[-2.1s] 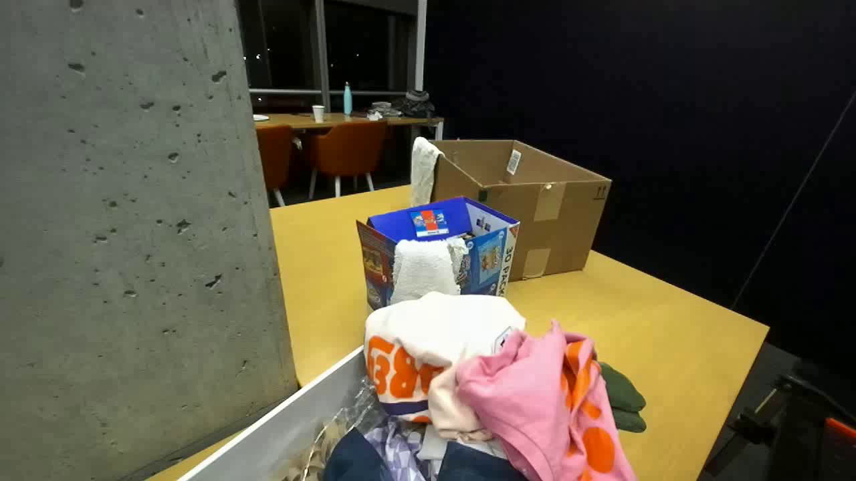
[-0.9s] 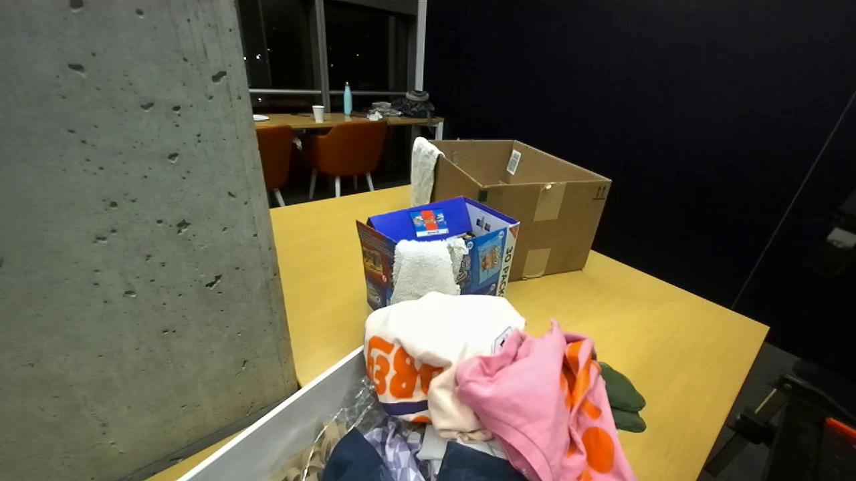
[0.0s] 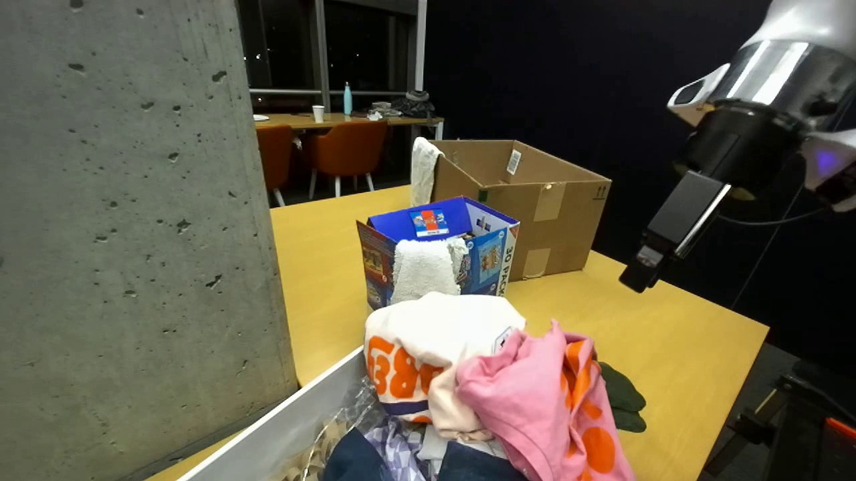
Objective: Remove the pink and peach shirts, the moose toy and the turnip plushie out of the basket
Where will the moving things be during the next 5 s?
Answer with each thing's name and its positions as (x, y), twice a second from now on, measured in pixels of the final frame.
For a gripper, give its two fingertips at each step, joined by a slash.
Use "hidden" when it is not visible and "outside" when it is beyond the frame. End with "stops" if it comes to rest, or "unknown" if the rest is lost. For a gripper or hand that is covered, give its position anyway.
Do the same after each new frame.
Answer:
pink shirt with orange print: (548, 409) (548, 410) (543, 422) (546, 421) (593, 360) (644, 295) (695, 230) (697, 260) (692, 281) (664, 310) (637, 343)
gripper: (642, 283)/(631, 288) (573, 325)/(555, 337) (557, 371)/(544, 385) (553, 383)/(550, 385) (559, 311)/(556, 313) (636, 210)/(634, 210) (712, 164)/(710, 162) (716, 206)/(714, 205) (706, 237)/(703, 236) (701, 242)/(686, 240) (660, 244)/(624, 245)

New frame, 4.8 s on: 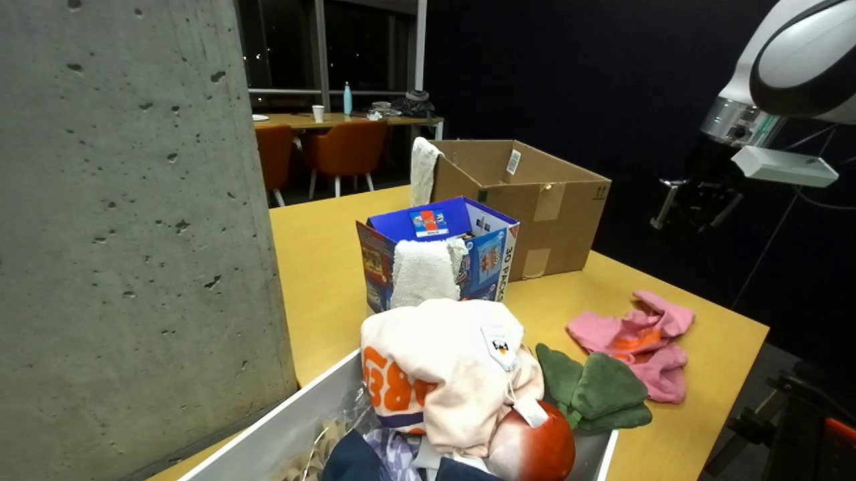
peach shirt with orange lettering: (448, 369) (448, 369) (448, 369) (447, 370) (445, 375) (443, 379) (474, 322) (571, 268) (588, 258) (582, 259) (576, 259)
gripper: (681, 241)/(653, 240) (622, 255)/(586, 263) (550, 260)/(519, 277) (498, 305)/(468, 329) (472, 349)/(449, 374) (461, 354)/(456, 359) (487, 288)/(484, 291) (584, 219)/(582, 220) (668, 223)/(665, 224) (657, 232)/(654, 233) (588, 236)/(585, 237)

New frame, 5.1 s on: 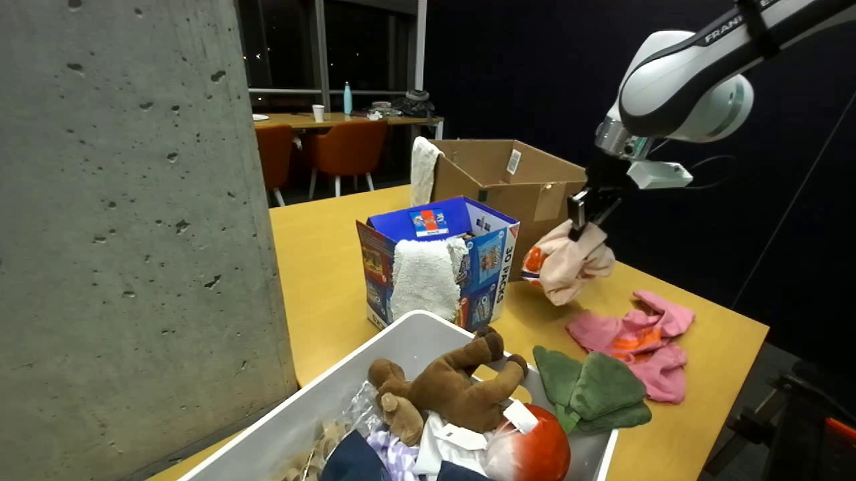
peach shirt with orange lettering: (567, 261) (536, 310) stops
gripper: (578, 238)/(575, 238) (549, 248)/(535, 251) (557, 250)/(531, 261) (529, 290)/(501, 313) (514, 341)/(488, 381) (515, 330)/(490, 370) (507, 318)/(483, 355) (488, 333)/(473, 355) (477, 344)/(476, 345) (477, 345)/(472, 352) (486, 341)/(466, 372)

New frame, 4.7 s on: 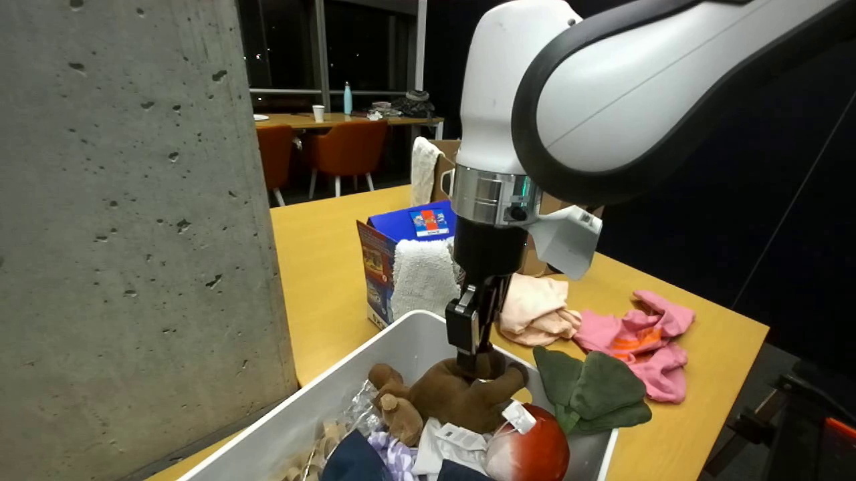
brown moose plush toy: (445, 395) (442, 401) (438, 406) (435, 410) (435, 410) (435, 411) (435, 413) (435, 414) (435, 406) (446, 355) (510, 311)
gripper: (480, 344)/(468, 363) (488, 341)/(463, 380) (482, 347)/(462, 379) (464, 371)/(459, 380) (460, 381)/(453, 392) (464, 373)/(441, 412) (473, 380)/(446, 426) (462, 395)/(452, 414) (455, 394)/(454, 396) (458, 334)/(457, 336) (507, 262)/(505, 264)

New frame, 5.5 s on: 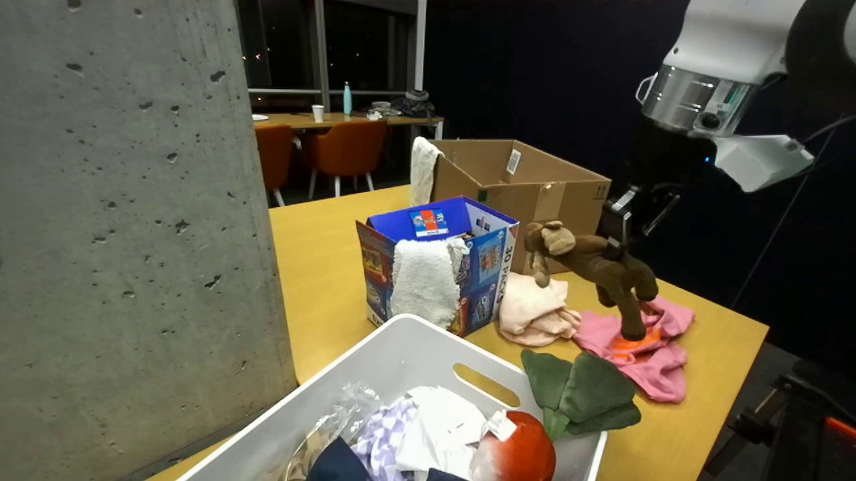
brown moose plush toy: (594, 269) (562, 294) (530, 334) (514, 360) (508, 369) stops
gripper: (612, 257)/(610, 258) (589, 286)/(588, 287) (547, 323)/(545, 324) (536, 329)/(522, 342) (571, 335)/(535, 364) (654, 323)/(613, 348) (635, 309)/(596, 334) (594, 348)/(559, 386) (589, 377)/(557, 423) (567, 370)/(537, 420) (538, 386)/(507, 447)

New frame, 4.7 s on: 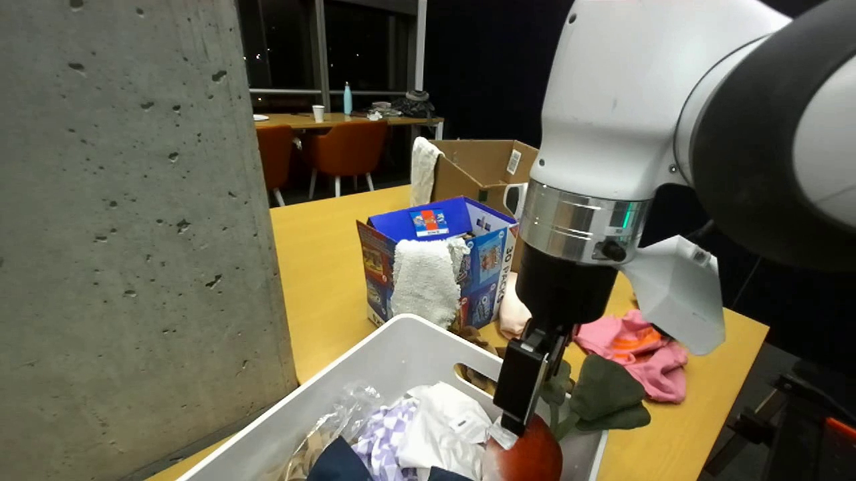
red and white turnip plushie with green leaves: (560, 418) (560, 418) (561, 411) (561, 403) (596, 373) (641, 355) (649, 340) (622, 342) (606, 348) (607, 337) (616, 318)
gripper: (547, 370)/(516, 423) (537, 401)/(507, 467) (525, 422)/(509, 460) (522, 420)/(518, 428) (598, 352)/(595, 357) (661, 340)/(658, 342) (645, 317)/(643, 319) (616, 319)/(613, 320) (588, 334)/(585, 335) (595, 318)/(593, 318) (611, 291)/(609, 291)

